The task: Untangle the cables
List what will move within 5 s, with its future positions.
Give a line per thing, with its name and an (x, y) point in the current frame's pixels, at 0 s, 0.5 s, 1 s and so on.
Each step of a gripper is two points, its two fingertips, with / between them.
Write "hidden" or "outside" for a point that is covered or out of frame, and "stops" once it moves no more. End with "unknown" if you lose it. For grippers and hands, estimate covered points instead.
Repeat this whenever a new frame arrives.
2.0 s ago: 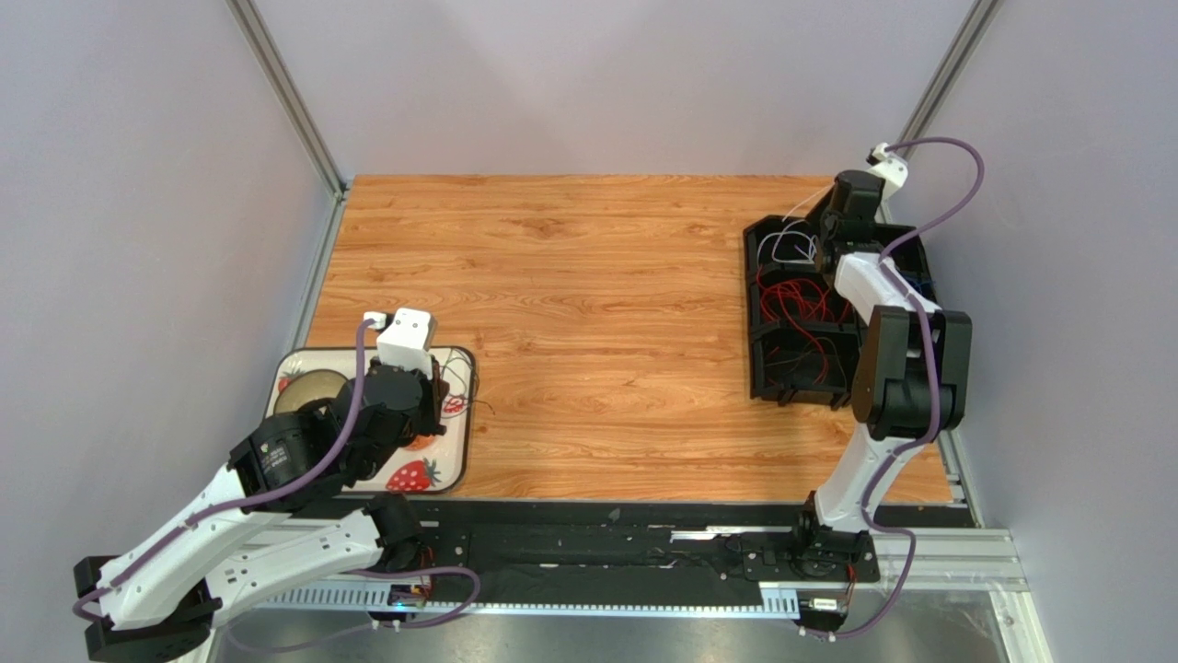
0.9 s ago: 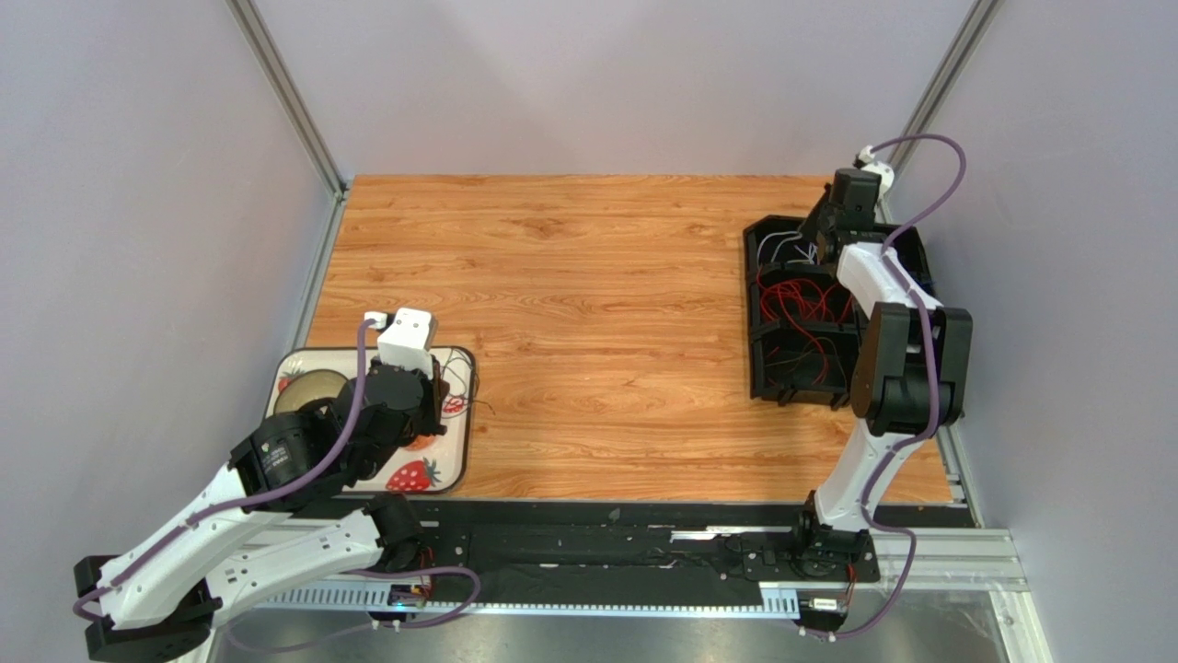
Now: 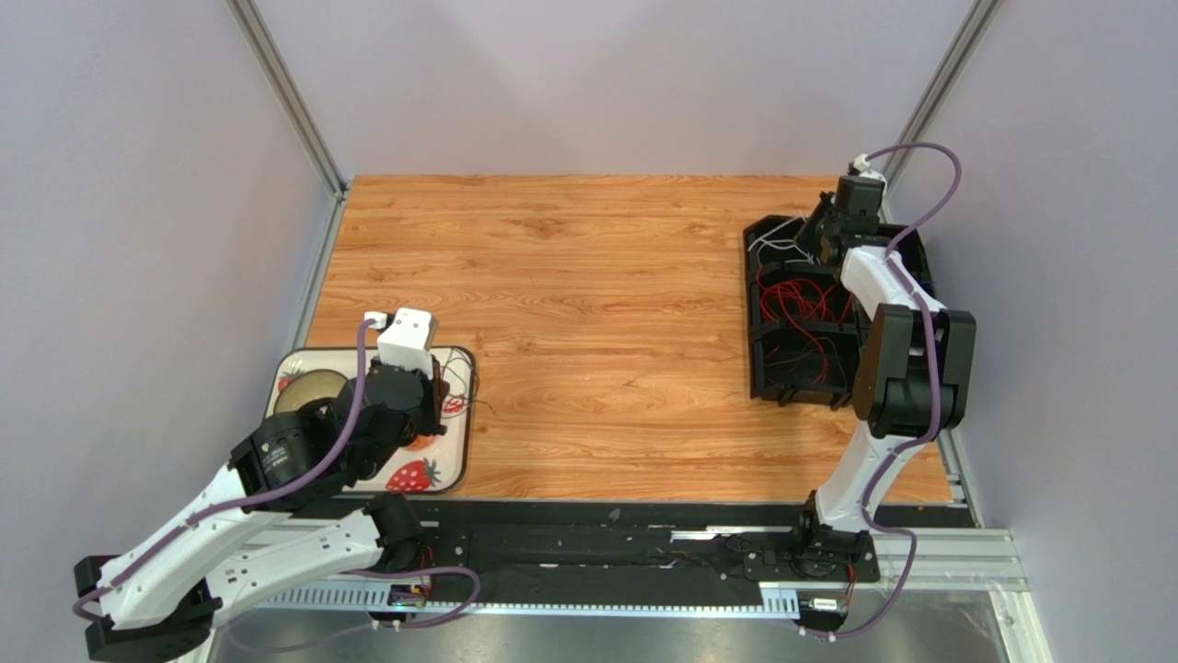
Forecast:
thin dark cable: (460, 379) (460, 379) (466, 379) (506, 366) (544, 357) (577, 357) (595, 356) (603, 354) (609, 341) (656, 317) (753, 299)
robot's left gripper: (447, 385)/(447, 385) (448, 385)/(448, 385) (453, 384)/(453, 384) (498, 365)/(498, 365) (530, 359)/(530, 359) (559, 359)/(559, 359) (579, 357)/(579, 357) (584, 360)/(584, 360) (560, 354)/(596, 377) (472, 378)/(514, 395) (437, 391)/(482, 405)
robot's right gripper: (803, 236)/(803, 236) (815, 225)/(831, 234) (802, 223)/(823, 236) (700, 253)/(714, 264) (654, 320)/(663, 323) (642, 334)/(647, 334) (623, 353)/(625, 348) (605, 361)/(607, 358) (610, 352)/(610, 352) (663, 315)/(663, 315) (765, 281)/(765, 281)

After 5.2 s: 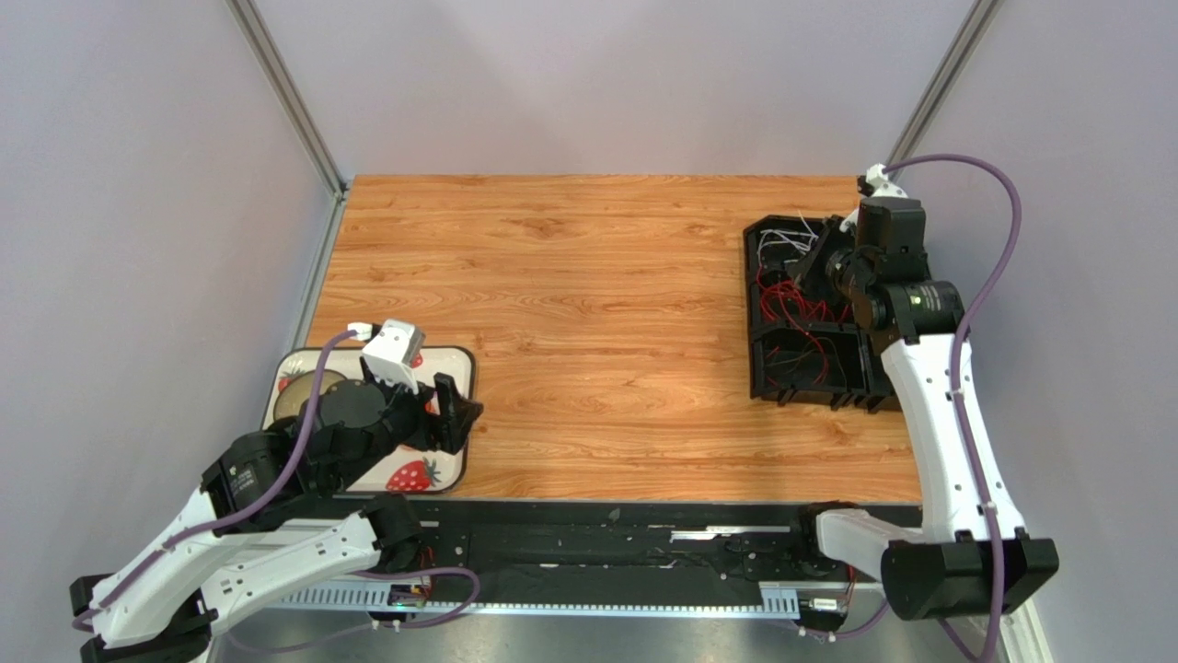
thin dark cable: (793, 295) (850, 295) hidden hidden hidden hidden hidden hidden hidden hidden hidden
robot's left gripper: (437, 390)/(481, 404) (450, 395)/(490, 410) (454, 396)/(493, 412) (453, 395)/(492, 410) (458, 395)/(497, 410) (459, 395)/(497, 410) (459, 395)/(497, 410) (457, 395)/(495, 410) (448, 390)/(492, 404) (442, 354)/(496, 362) (410, 315)/(469, 324)
robot's right gripper: (792, 271)/(792, 271) (886, 296)/(886, 296) (927, 317)/(927, 317) (937, 359)/(937, 359) (935, 362)/(935, 362) (933, 330)/(937, 353) (924, 302)/(936, 350) (842, 236)/(867, 283) (716, 239)/(757, 255) (715, 269)/(759, 276) (730, 296)/(773, 312)

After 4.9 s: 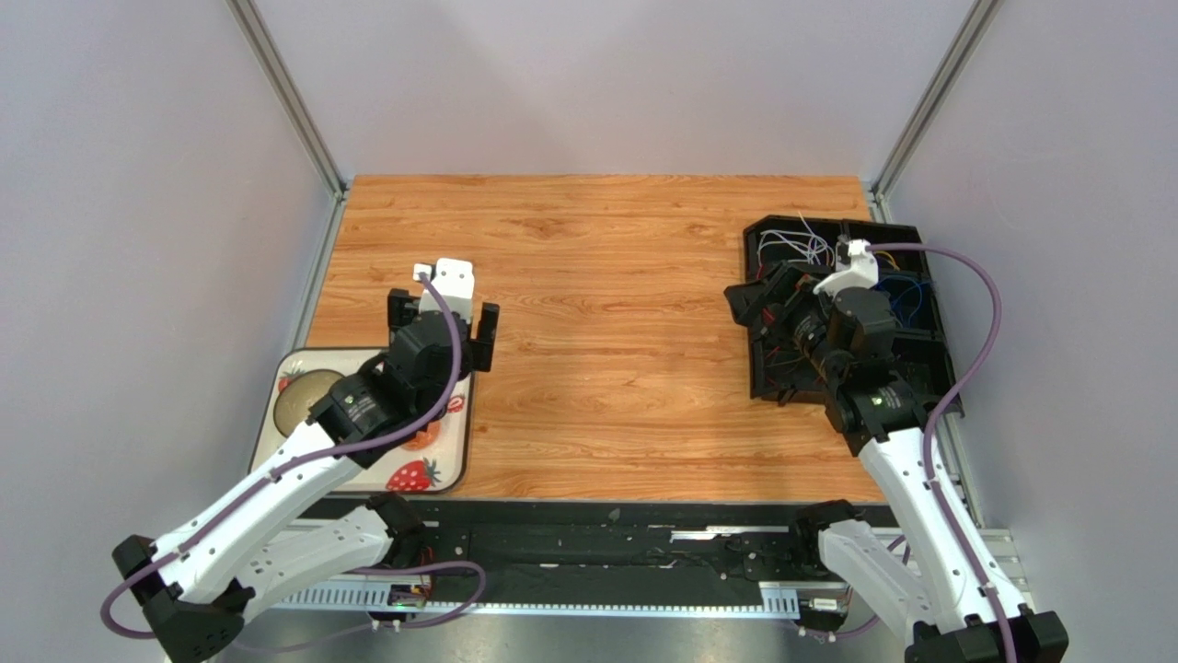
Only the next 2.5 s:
robot's left gripper: (420, 317)/(476, 325) (370, 337)/(423, 329) (382, 322)/(432, 316) (394, 311)/(443, 313) stops
robot's right gripper: (727, 291)/(769, 307) (762, 328)/(813, 345) (785, 323)/(838, 342) (779, 331)/(834, 344) (775, 336)/(826, 344) (764, 325)/(815, 330)

